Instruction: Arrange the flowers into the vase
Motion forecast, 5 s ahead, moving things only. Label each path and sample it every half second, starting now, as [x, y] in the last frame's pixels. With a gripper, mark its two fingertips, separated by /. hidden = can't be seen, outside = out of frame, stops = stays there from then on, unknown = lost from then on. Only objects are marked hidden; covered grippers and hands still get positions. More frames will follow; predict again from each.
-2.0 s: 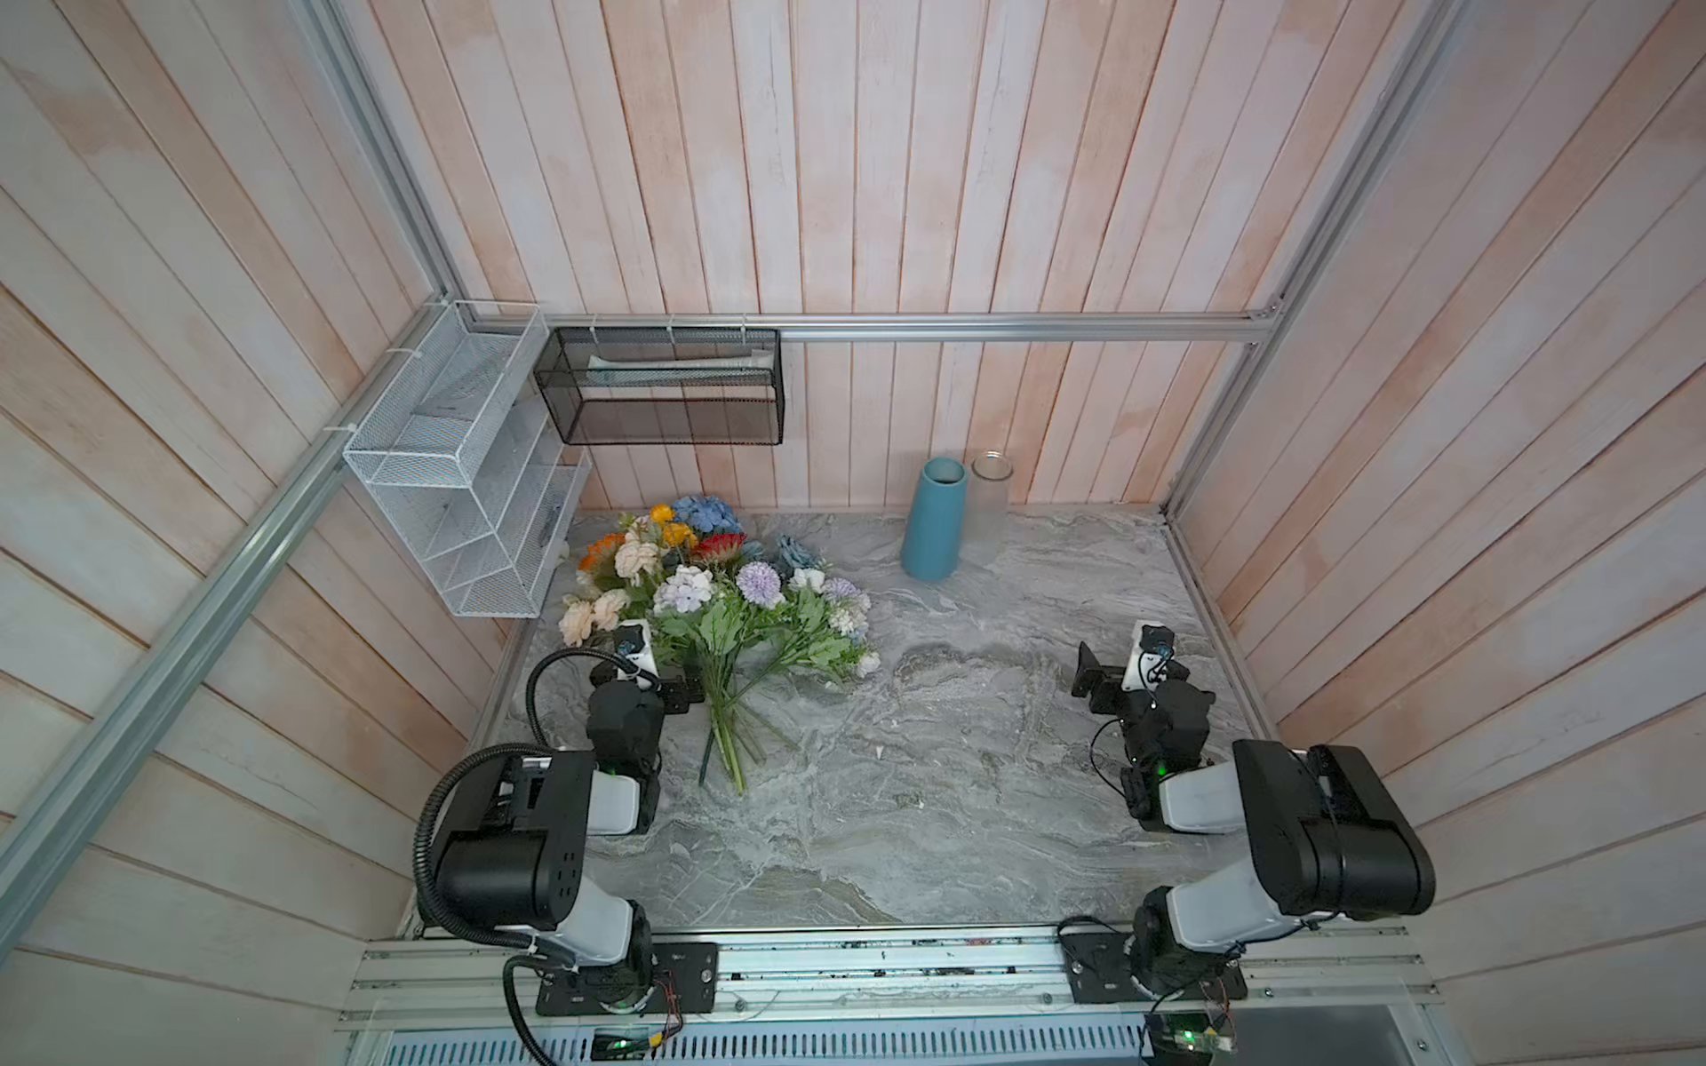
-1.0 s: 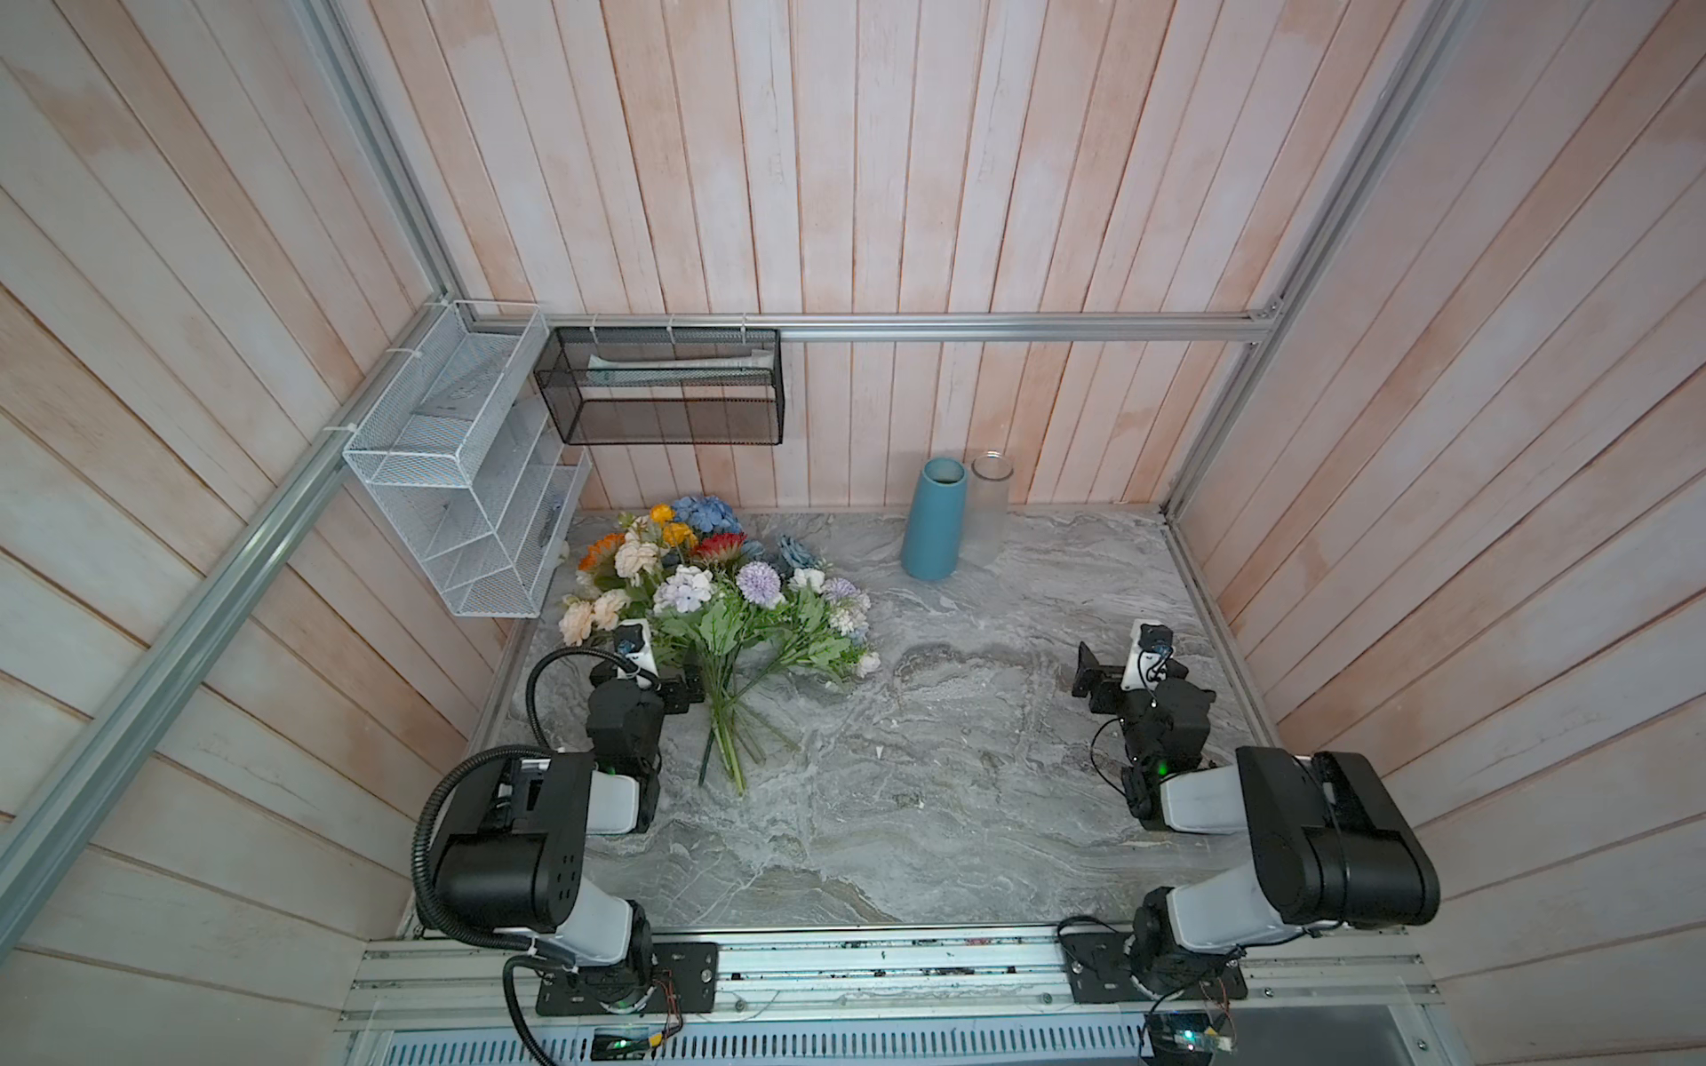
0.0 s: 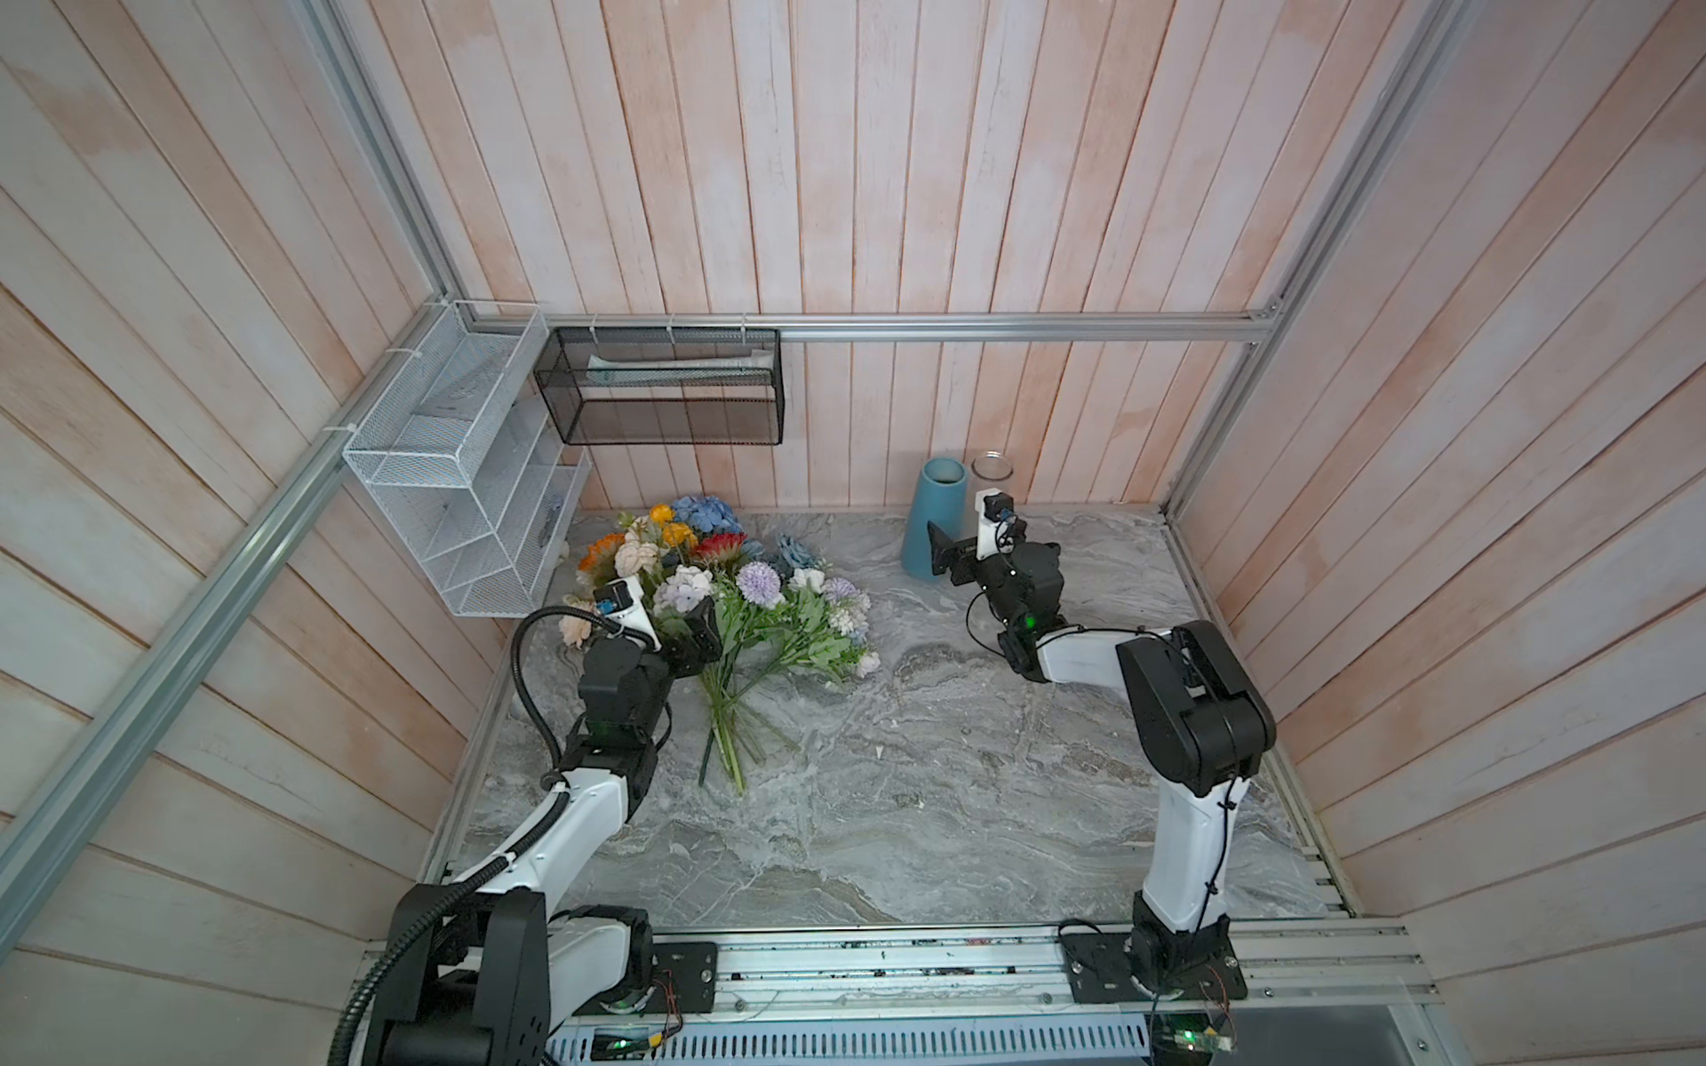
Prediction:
teal vase: [933, 520] [933, 520] [933, 520] [946, 554] [967, 590] [987, 626] [995, 648] [984, 650] stops
robot's left gripper: [652, 615]/[711, 601] [652, 617]/[711, 603] [651, 615]/[710, 602] [641, 609]/[700, 592] [641, 605]/[699, 585] [646, 604]/[702, 585] [649, 609]/[705, 589] [649, 617]/[704, 596] [665, 650]/[718, 631] [718, 723]/[739, 716] [711, 709]/[722, 705]
robot's right gripper: [927, 523]/[982, 509] [908, 489]/[960, 475] [912, 483]/[955, 473] [940, 547]/[984, 534] [965, 581]/[1012, 566] [992, 607]/[1042, 593] [975, 606]/[1022, 594] [956, 586]/[1015, 566] [983, 532]/[1046, 516] [897, 544]/[945, 521] [881, 562]/[928, 537]

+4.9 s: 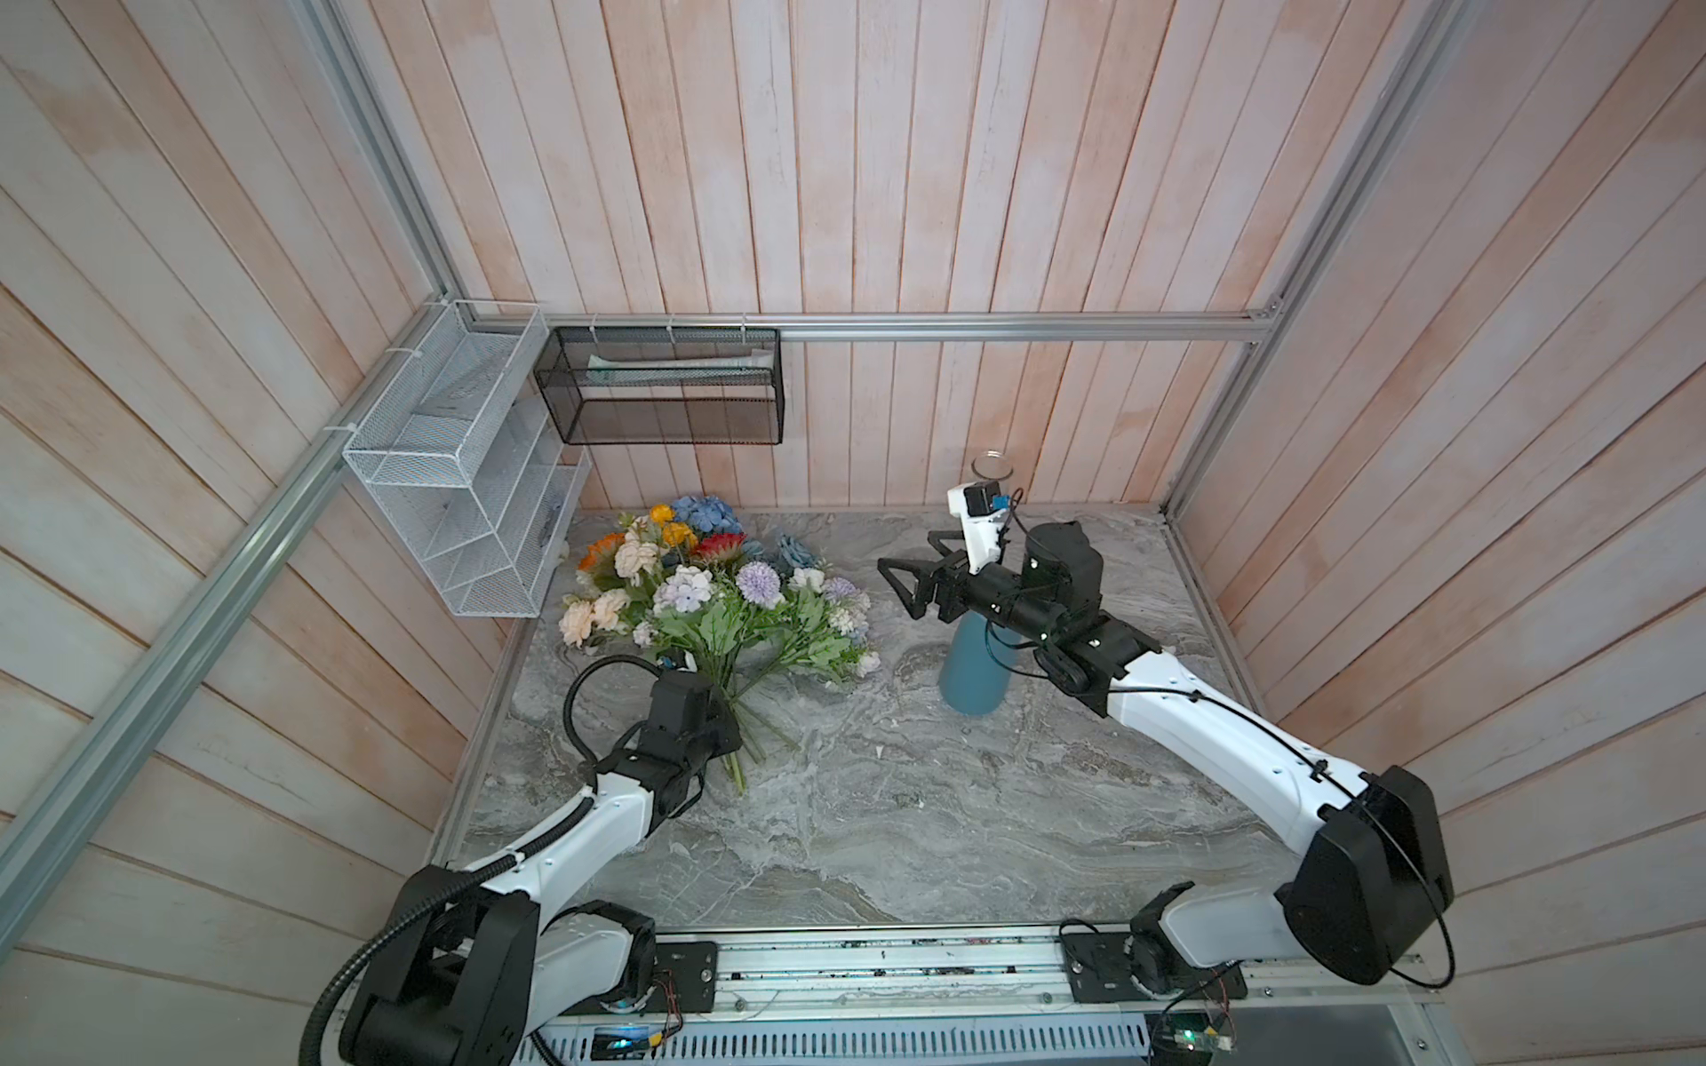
large lilac and pink bouquet: [725, 616] [725, 618] [722, 621] [707, 608] [760, 602] [799, 603] [791, 590] [790, 541] [816, 477] stops
orange flower: [653, 610] [653, 610] [653, 610] [653, 601] [744, 585] [819, 591] [834, 608] stops
small white and lilac leafy bouquet: [813, 634] [813, 634] [813, 634] [804, 632] [815, 641] [836, 654] [850, 661] stops
robot's left gripper: [713, 717]/[726, 713] [710, 698]/[721, 694] [711, 696]/[729, 691] [717, 682]/[721, 681] [759, 671]/[763, 671] [800, 672]/[804, 672] [789, 668]/[792, 669] [786, 595]/[790, 596] [837, 555]/[840, 558] stops
robot's right gripper: [880, 563]/[926, 539] [887, 562]/[935, 536] [889, 560]/[939, 534] [892, 560]/[943, 533] [889, 562]/[940, 534] [887, 564]/[938, 536] [886, 565]/[938, 536] [876, 579]/[908, 548] [844, 609]/[856, 579] [831, 605]/[836, 585] [828, 609]/[830, 595]

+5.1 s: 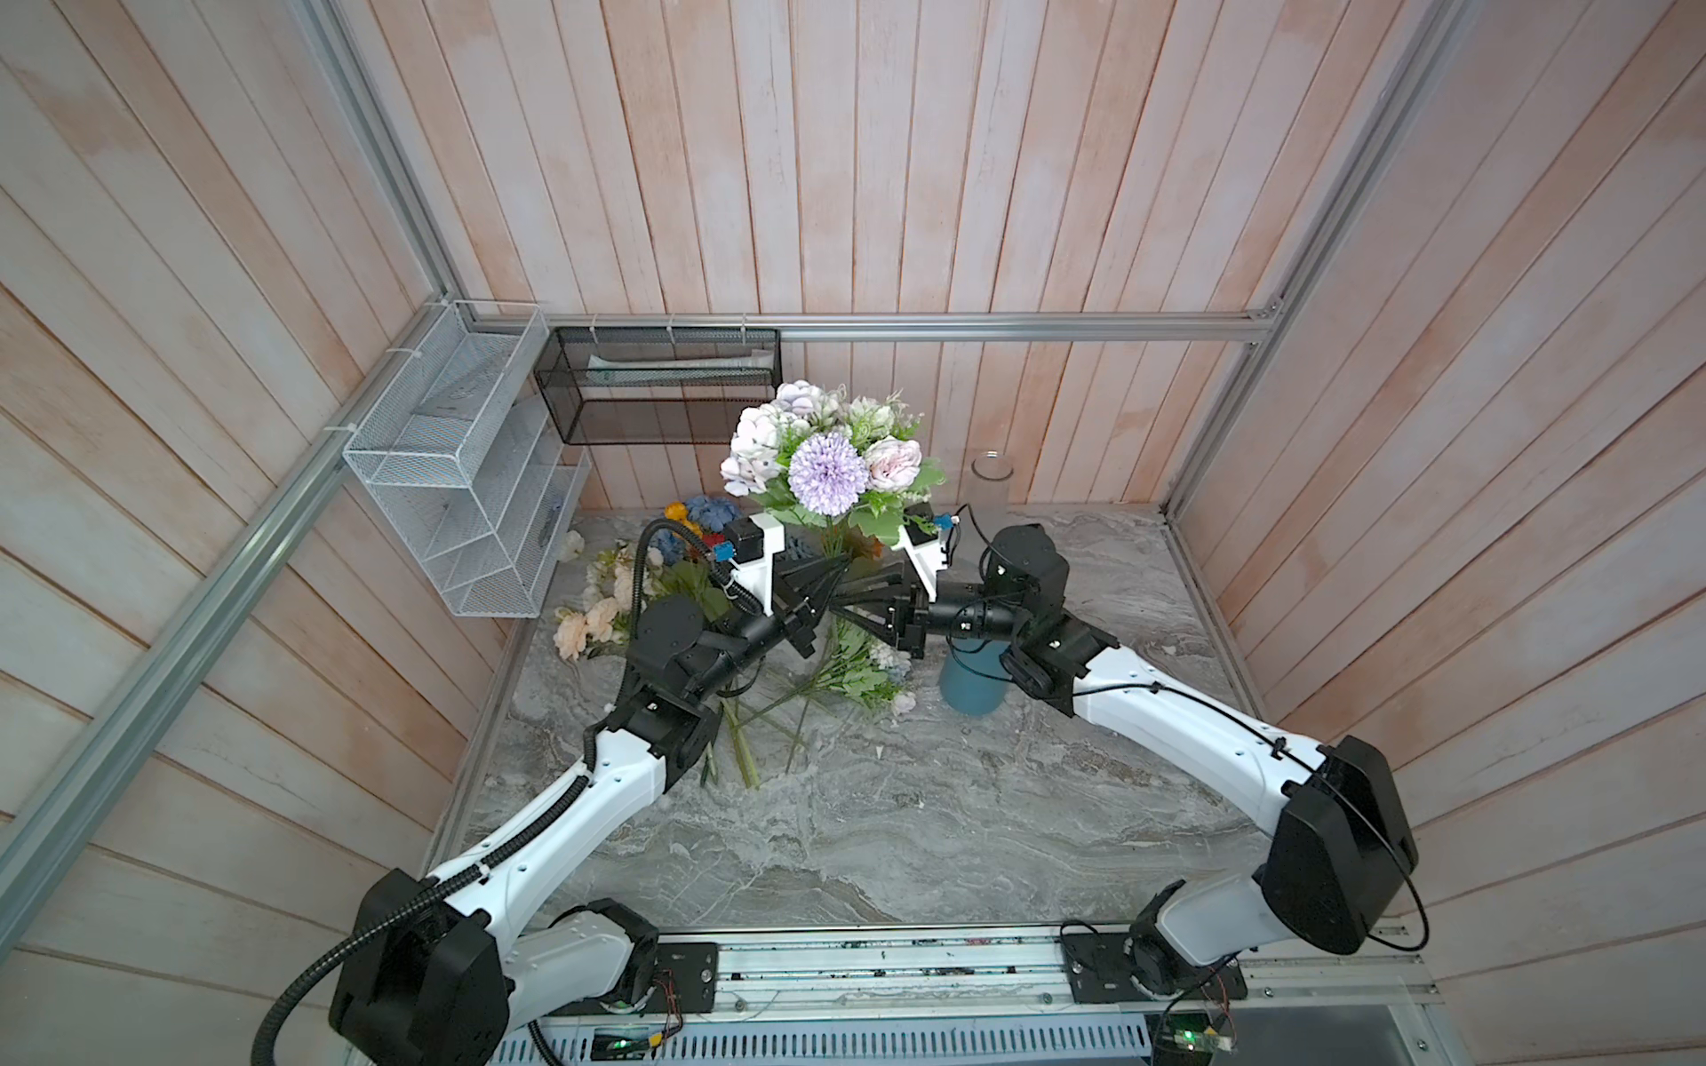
large lilac and pink bouquet: [826, 477] [824, 474] [878, 471] [1023, 439] [1021, 481] [1006, 518] [976, 563] [976, 565] [976, 563] [975, 556] [973, 547]
robot's left gripper: [848, 557]/[851, 560] [852, 557]/[855, 560] [837, 557]/[881, 596] [826, 601]/[872, 621] [837, 615]/[881, 631] [841, 613]/[886, 628] [841, 613]/[886, 628] [838, 612]/[884, 626] [825, 608]/[873, 619] [818, 603]/[866, 612] [810, 599]/[859, 608]
robot's right gripper: [829, 607]/[831, 595] [827, 611]/[827, 609] [865, 586]/[866, 584] [997, 546]/[999, 545] [1000, 595]/[1002, 594] [998, 596]/[1003, 594] [997, 594]/[1004, 591] [993, 601]/[1009, 595] [985, 612]/[1022, 598] [974, 588]/[1016, 571] [974, 574]/[996, 565]

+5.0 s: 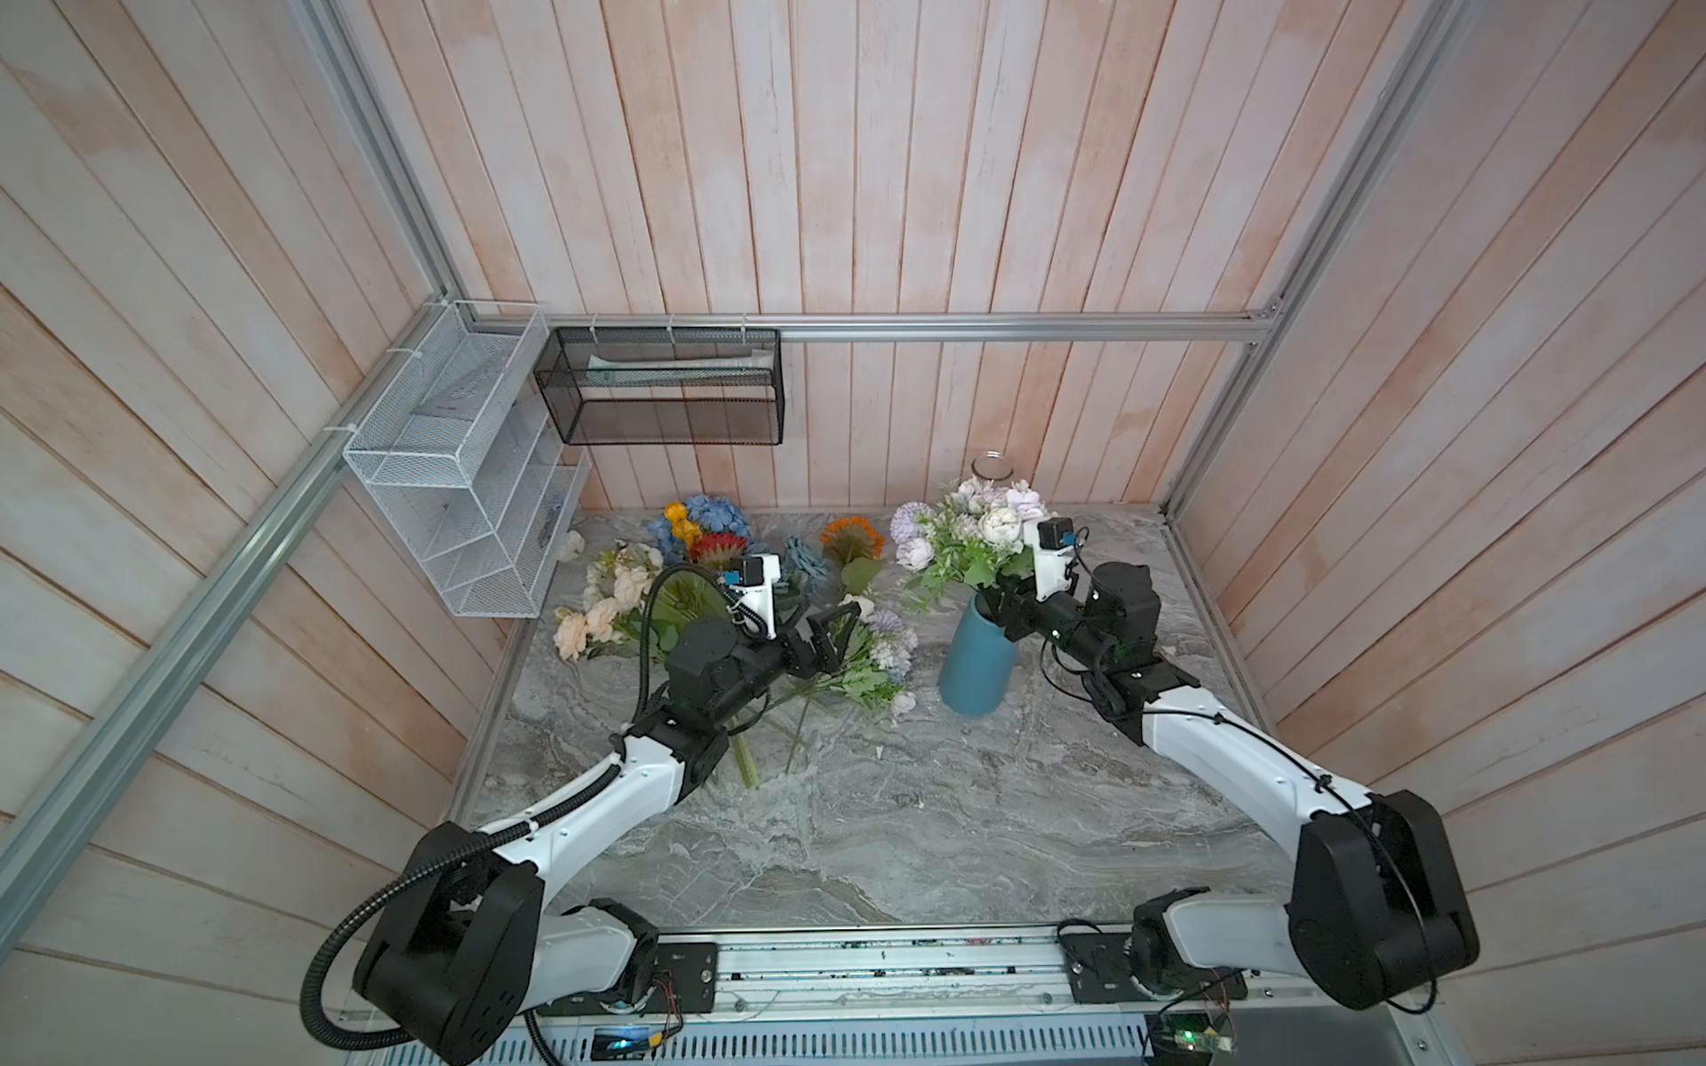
large lilac and pink bouquet: [973, 546] [1010, 528] [1024, 530] [1021, 530] [1013, 530] [1002, 530] stops
robot's left gripper: [809, 599]/[858, 608] [737, 607]/[789, 597] [701, 620]/[754, 601] [683, 583]/[719, 571] [701, 598]/[734, 589] [705, 617]/[740, 607] [715, 595]/[739, 590] [716, 588]/[731, 586] [722, 587]/[729, 586] [725, 582]/[726, 582] [736, 573]/[737, 572]
robot's right gripper: [975, 572]/[996, 564] [1011, 554]/[1025, 551] [1017, 558]/[1033, 558] [1013, 559]/[1033, 560] [1004, 566]/[1028, 564] [989, 566]/[1024, 561] stops

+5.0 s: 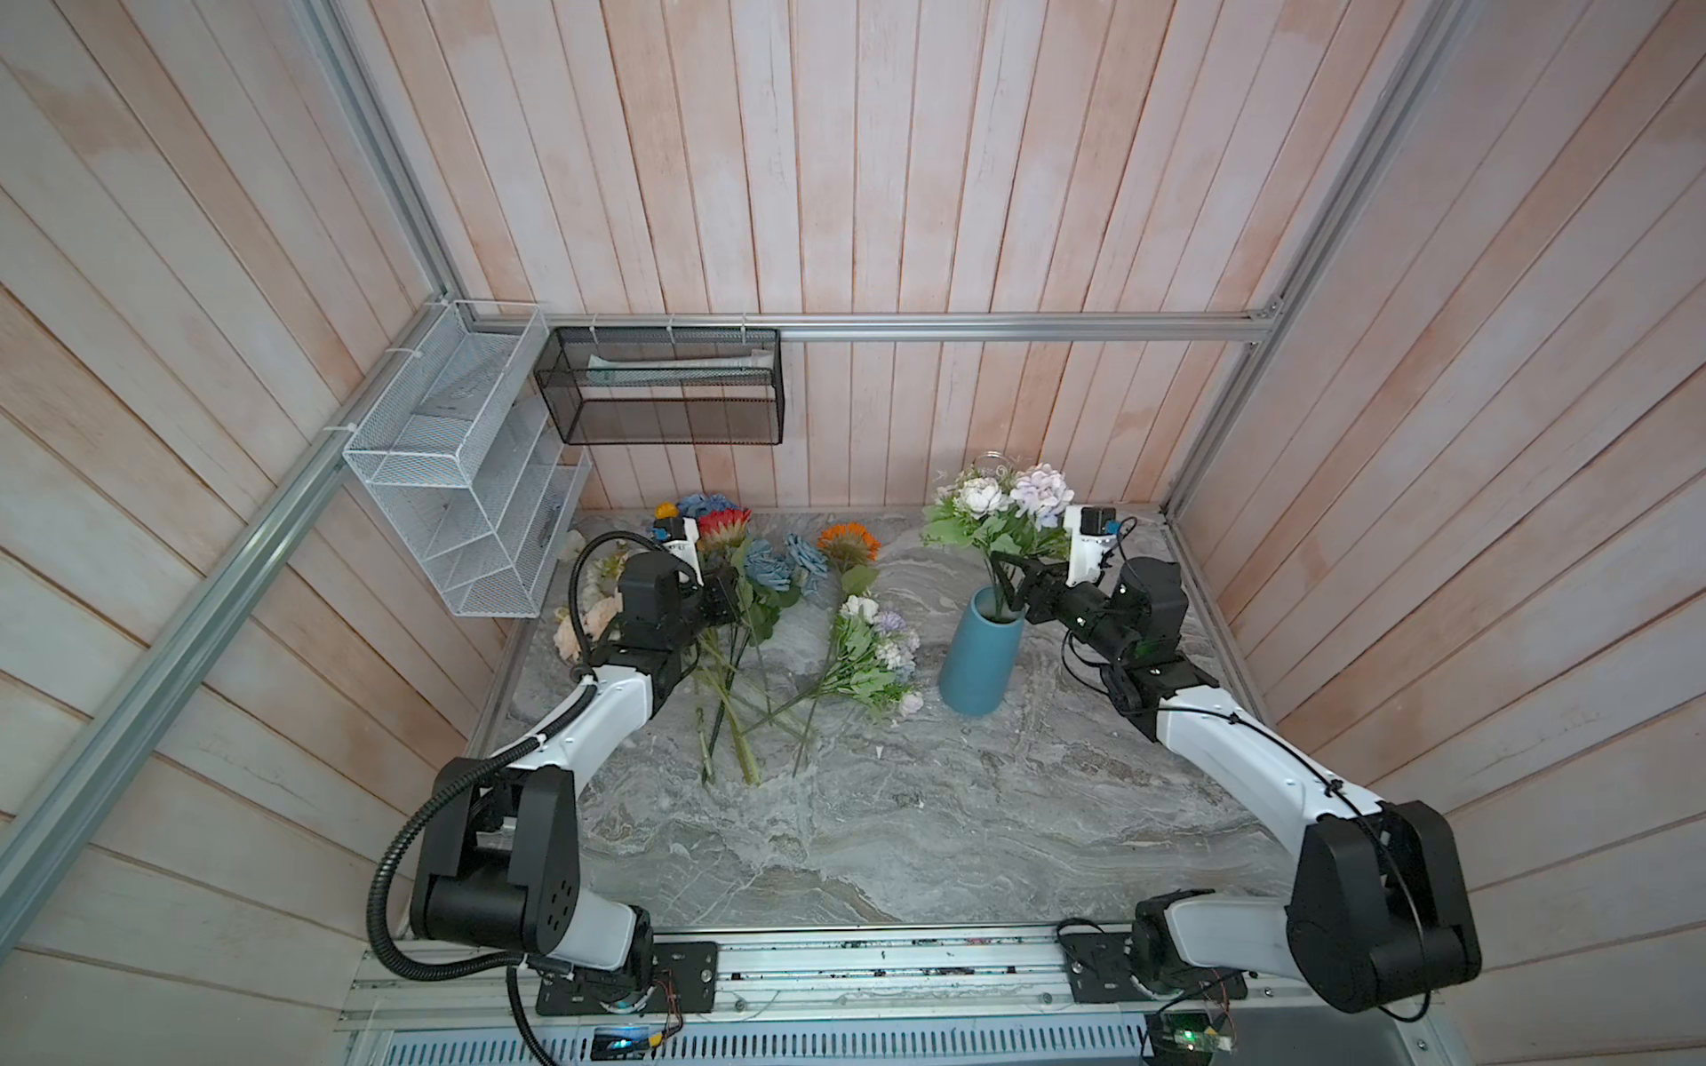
red flower: [722, 586] [725, 546] [733, 589] [729, 593] [728, 594] [728, 594] [723, 587] [714, 558] [742, 508] [854, 481] [943, 493]
robot's left gripper: [736, 573]/[737, 572] [728, 527]/[729, 527] [713, 518]/[714, 518] [759, 606]/[795, 597] [772, 648]/[808, 626] [779, 606]/[795, 594] [779, 609]/[780, 608] [757, 574]/[759, 573] [792, 542]/[794, 542] [911, 497]/[913, 498] [982, 515]/[984, 517]

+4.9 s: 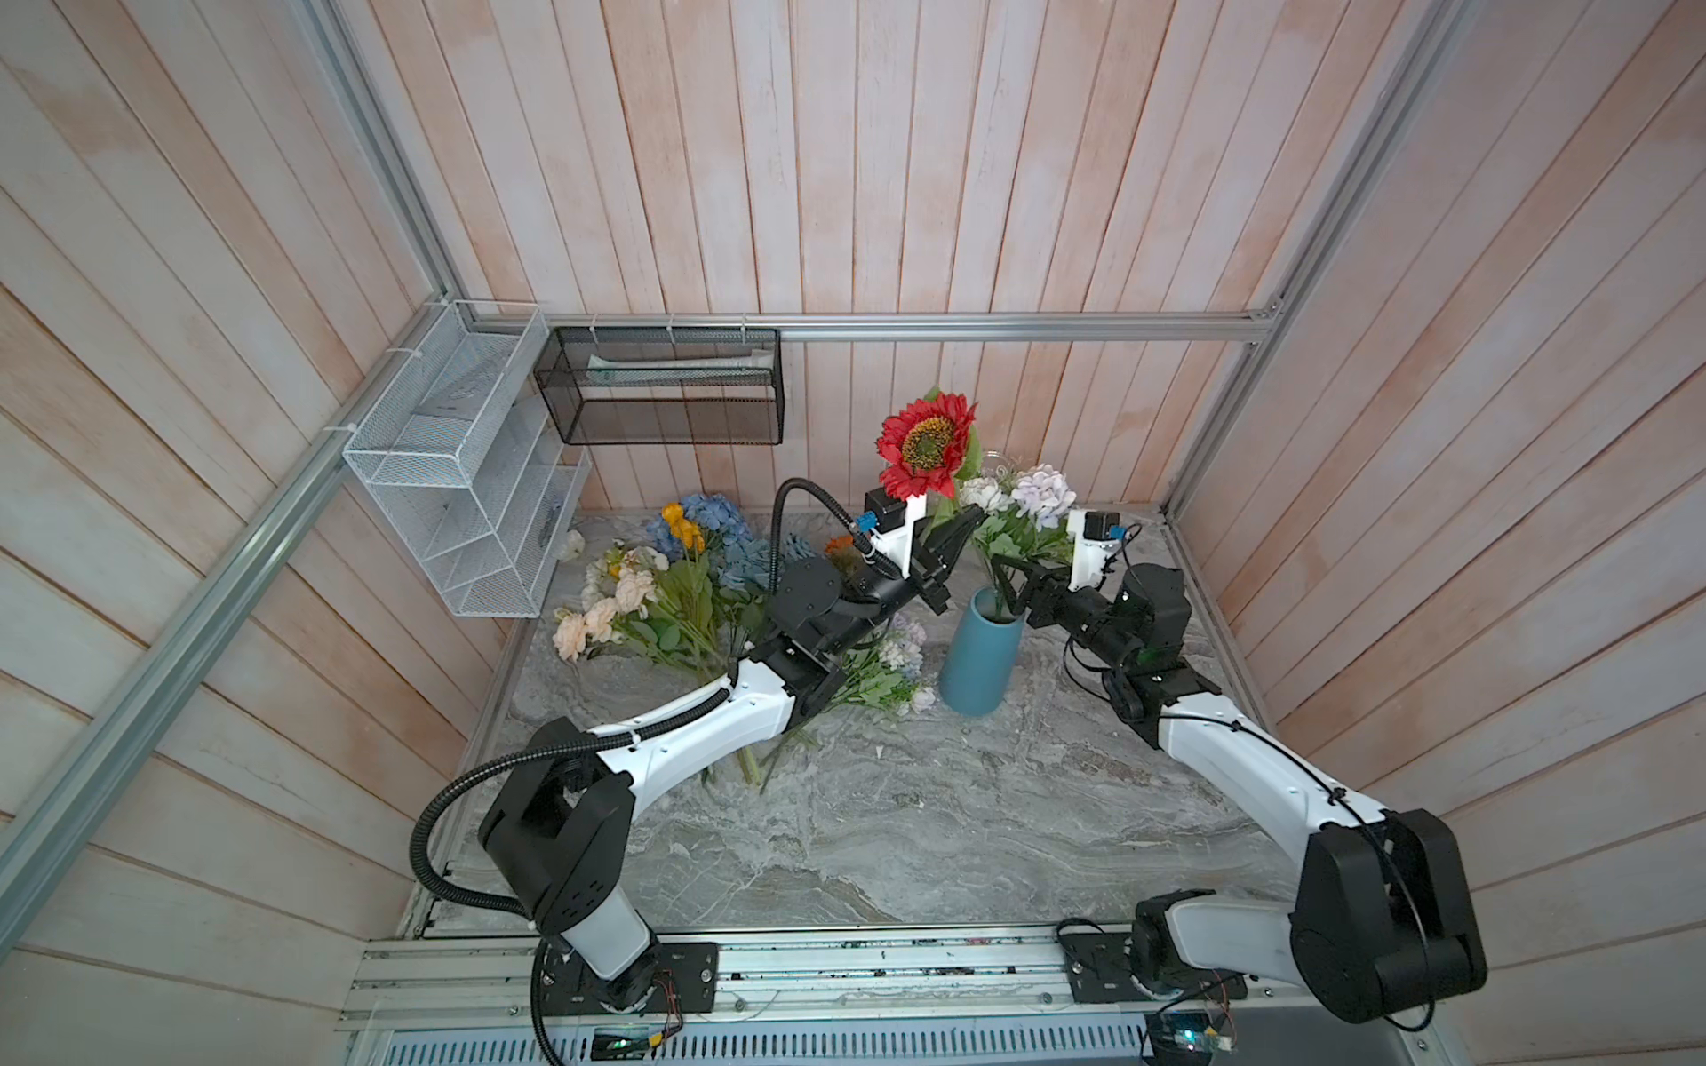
red flower: [933, 485] [976, 520] [991, 538] [998, 582] [979, 578] [989, 561] stops
robot's left gripper: [978, 509]/[980, 510] [991, 541]/[993, 543] [996, 568]/[998, 570] [971, 576]/[1008, 608] [939, 560]/[979, 587] [937, 528]/[978, 555] [907, 540]/[949, 566] [758, 566]/[803, 573] [738, 593]/[769, 593] [747, 625]/[774, 625] [730, 644]/[761, 645]
robot's right gripper: [995, 558]/[1027, 554] [997, 558]/[1030, 554] [1001, 570]/[1035, 564] [1004, 575]/[1040, 570] [987, 593]/[1025, 579] [970, 591]/[1013, 575] [984, 571]/[1022, 565] stops

